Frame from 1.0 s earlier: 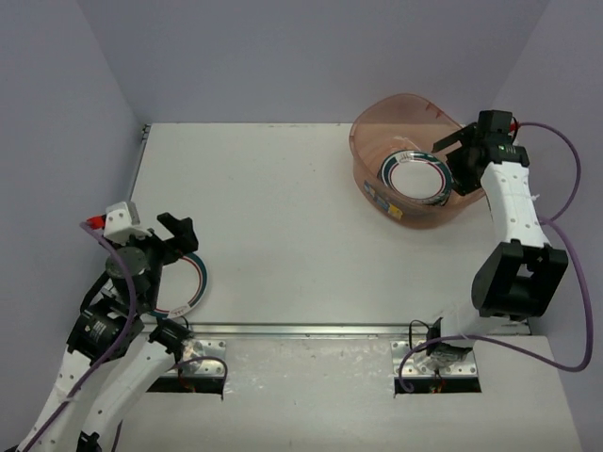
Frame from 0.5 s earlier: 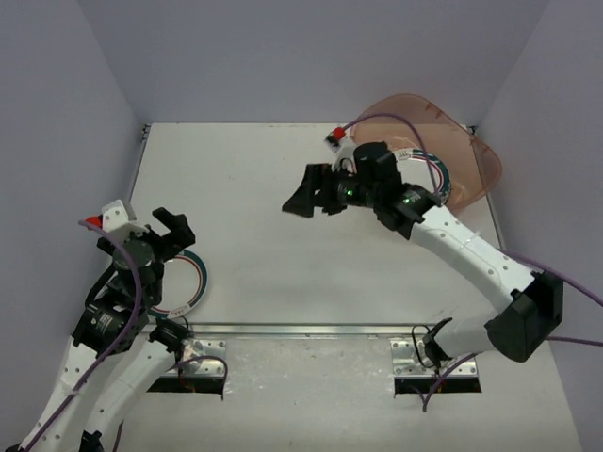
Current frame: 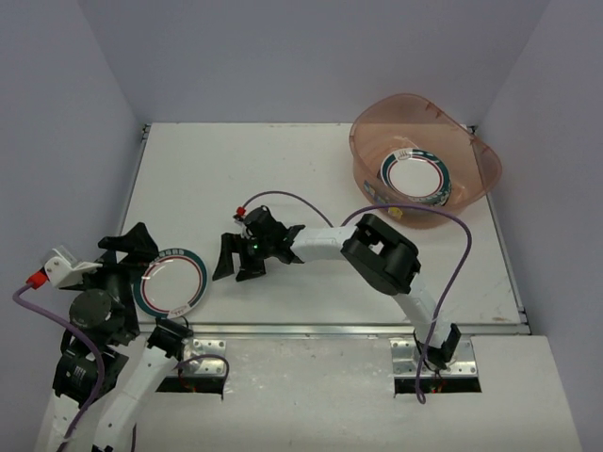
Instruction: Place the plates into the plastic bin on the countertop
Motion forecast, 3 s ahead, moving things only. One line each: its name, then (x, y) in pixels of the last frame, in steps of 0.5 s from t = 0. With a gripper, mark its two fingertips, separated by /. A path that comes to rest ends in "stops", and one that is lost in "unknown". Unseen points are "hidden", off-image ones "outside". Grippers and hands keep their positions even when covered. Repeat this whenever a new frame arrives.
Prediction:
white plate with green and red rim: (171, 283) (172, 283) (304, 168) (403, 137) (416, 170) stops
robot's left gripper: (112, 247)/(142, 224) (113, 247)/(142, 224) (115, 246)/(145, 224) (119, 244)/(149, 223) (123, 241)/(154, 222) (174, 224)/(211, 216) (148, 205)/(188, 193)
robot's right gripper: (215, 278)/(236, 279) (196, 271)/(196, 271) (269, 180)/(269, 180) (443, 175)/(443, 175) (435, 159)/(445, 189) (437, 149)/(457, 176) (436, 211)/(477, 214)

